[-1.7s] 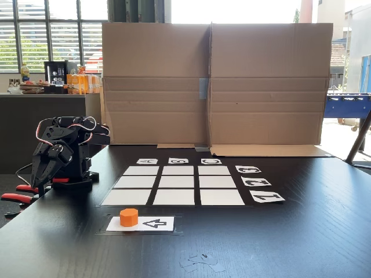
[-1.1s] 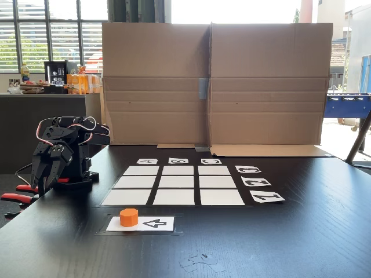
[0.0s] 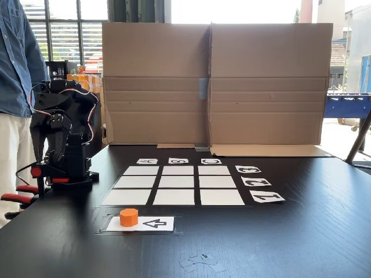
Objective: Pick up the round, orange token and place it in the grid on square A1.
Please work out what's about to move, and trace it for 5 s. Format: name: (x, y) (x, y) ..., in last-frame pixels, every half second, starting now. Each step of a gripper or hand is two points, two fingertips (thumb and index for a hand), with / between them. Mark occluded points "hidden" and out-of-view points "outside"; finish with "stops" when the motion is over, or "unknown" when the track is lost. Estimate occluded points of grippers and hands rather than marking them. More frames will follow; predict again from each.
orange token: (129, 217) (129, 217) (129, 217) (129, 217) (129, 217) (129, 217) (129, 217) (129, 217) (129, 217) (128, 217) (125, 210)
black robot gripper: (39, 164)/(59, 163) (59, 172)/(80, 170) (79, 180)/(102, 176) (94, 189)/(120, 184) (104, 200)/(132, 193) (111, 209)/(142, 201) (113, 216)/(145, 205) (114, 222)/(146, 210) (115, 224)/(147, 214) (117, 225)/(144, 216) (115, 217)/(137, 212)

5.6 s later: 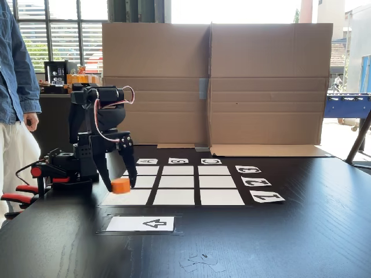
orange token: (121, 186) (112, 150) (112, 146) (115, 160) (118, 175) (121, 189) (122, 190) (124, 191) stops
black robot gripper: (111, 192)/(133, 188) (101, 156)/(124, 152) (103, 151)/(122, 148) (106, 165)/(125, 161) (110, 180)/(127, 175) (113, 194)/(130, 188) (115, 196)/(131, 190) (116, 198)/(133, 192) (116, 193)/(136, 186) (115, 180)/(141, 170) (113, 166)/(147, 154)
hand of person in blue shirt on the right: (26, 125)/(29, 129) (26, 125)/(28, 129) (26, 124)/(28, 129) (36, 125)/(38, 129) (46, 125)/(48, 129) (56, 126)/(57, 129) (45, 79)/(46, 80) (34, 33)/(35, 30) (24, 4)/(25, 0) (16, 3)/(17, 0) (7, 2)/(9, 0)

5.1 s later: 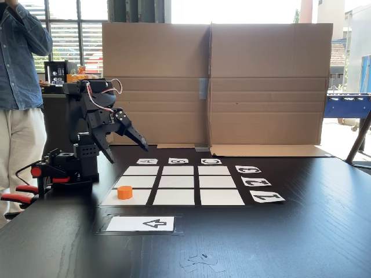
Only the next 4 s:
black robot gripper: (113, 163)/(148, 151) (68, 135)/(112, 127) (32, 131)/(75, 124) (26, 148)/(65, 146) (24, 169)/(60, 167) (28, 187)/(53, 185) (30, 190)/(49, 189) (31, 190)/(47, 190) (32, 191)/(44, 191)
hand of person in blue shirt on the right: (6, 2)/(8, 0) (9, 3)/(10, 0) (29, 10)/(28, 7) (85, 39)/(88, 41) outside outside outside outside outside
hand of person in blue shirt on the left: outside outside outside (32, 81)/(51, 86) (70, 82)/(88, 86) outside outside outside outside

